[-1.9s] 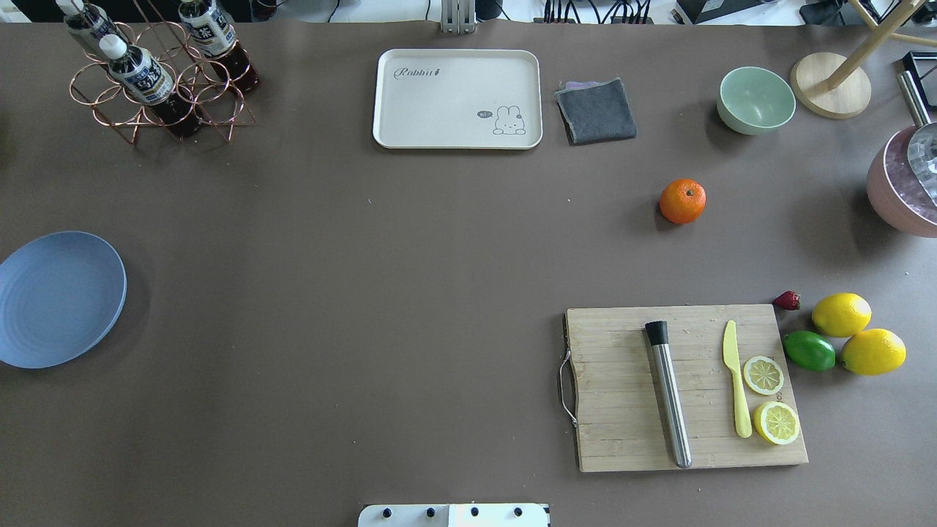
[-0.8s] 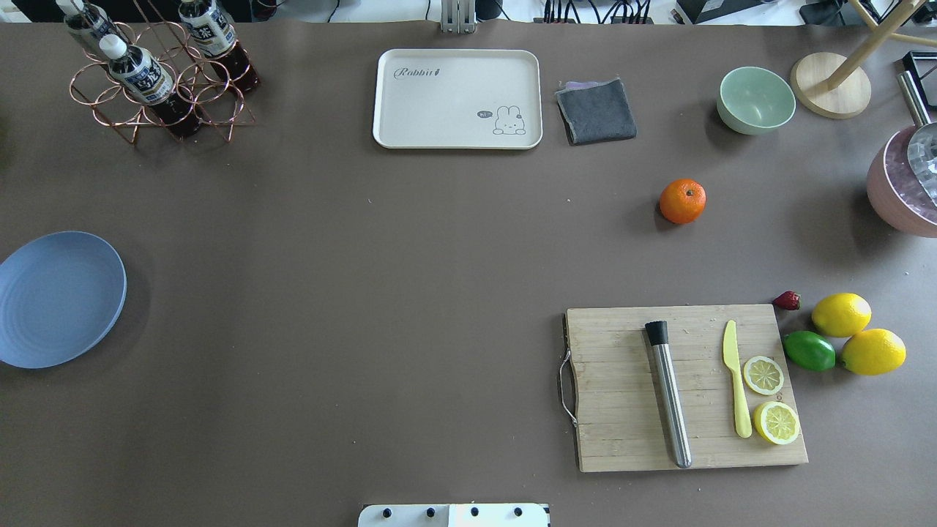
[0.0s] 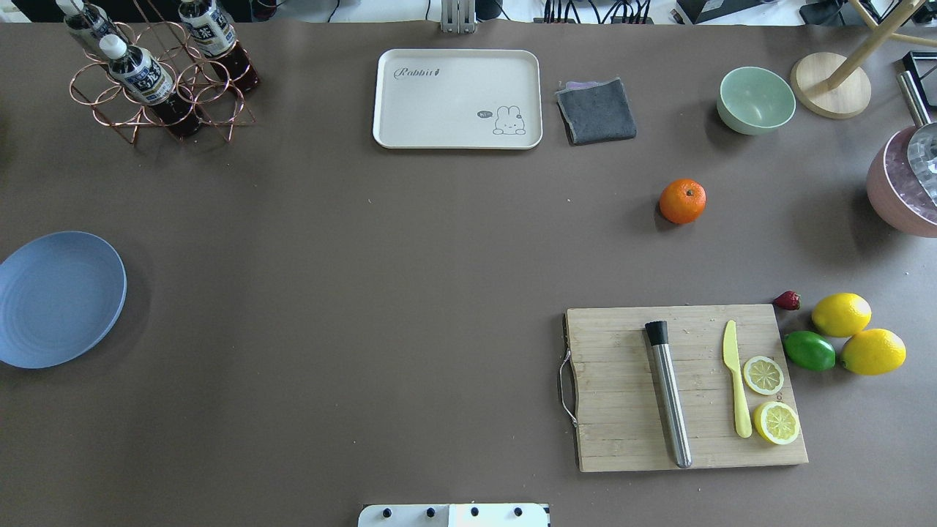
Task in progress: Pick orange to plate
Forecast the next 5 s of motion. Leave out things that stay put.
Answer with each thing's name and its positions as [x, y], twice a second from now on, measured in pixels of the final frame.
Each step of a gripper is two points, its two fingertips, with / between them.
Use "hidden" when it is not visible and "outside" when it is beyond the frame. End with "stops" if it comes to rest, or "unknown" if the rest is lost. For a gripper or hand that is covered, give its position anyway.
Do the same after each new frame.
blue plate: [56, 299] [56, 299] [56, 299] [56, 299] [56, 299] [56, 299] [56, 299] [91, 276] [149, 241] [218, 211] [370, 222]
robot's left gripper: outside outside outside outside outside outside/[31, 264] [3, 271]/[35, 281] [18, 285]/[23, 287] [45, 264]/[46, 264] [165, 219]/[166, 218] [310, 228]/[311, 227]
robot's right gripper: outside outside outside outside [851, 210]/[905, 209] [811, 213]/[864, 213] stops

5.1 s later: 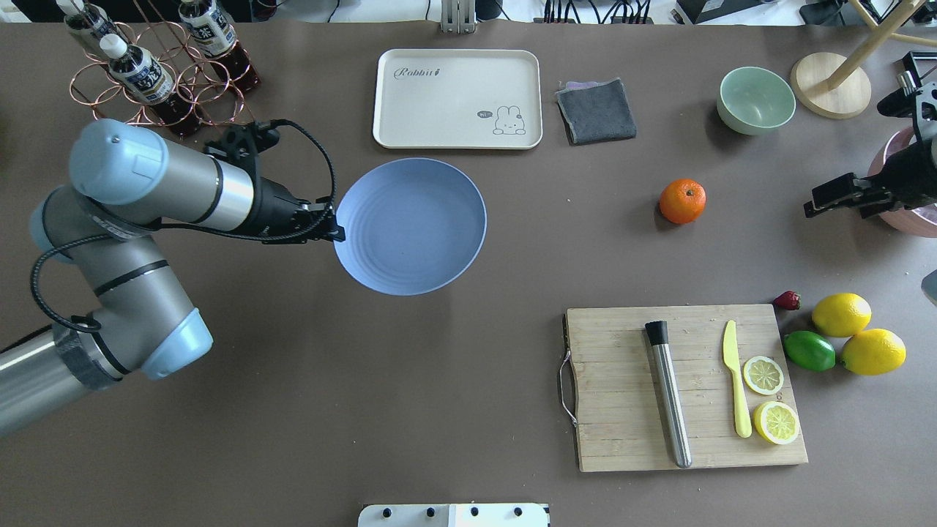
blue plate: [410, 225] [455, 266] [458, 278] stops
orange: [682, 201] [682, 201] [682, 201] [682, 201] [682, 201] [682, 201] [682, 201] [682, 201] [682, 201] [680, 200] [632, 202]
robot's left gripper: [339, 237]/[341, 237] [393, 282]/[395, 282] [396, 288]/[399, 287] [328, 237]/[359, 229] [103, 187]/[147, 188] outside outside stops
robot's right gripper: [808, 212]/[861, 212] [806, 208]/[859, 208] [797, 201]/[851, 200] [772, 186]/[826, 184] [731, 172]/[789, 171] [686, 183]/[741, 183] [672, 194]/[723, 192] [661, 201]/[712, 199] [657, 203]/[707, 201] [654, 210]/[700, 207] [611, 197]/[651, 197]

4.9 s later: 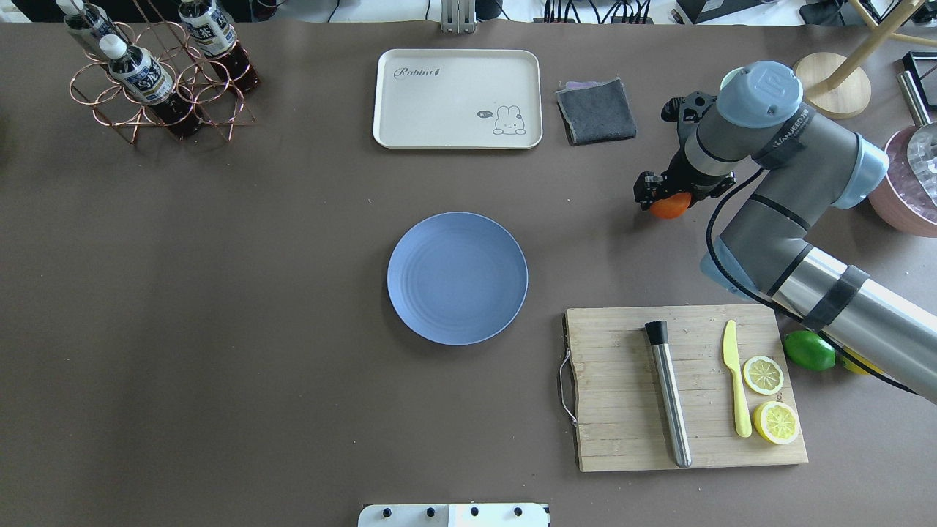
orange: [669, 196] [542, 215] [499, 242] [466, 272] [453, 273] stops
robot's right gripper: [636, 202]/[676, 200] [523, 211]/[564, 218] [447, 271]/[488, 281] [435, 287]/[476, 296] [427, 267]/[477, 278] [473, 193]/[530, 204] [673, 157]/[732, 154] [909, 189]/outside outside outside outside

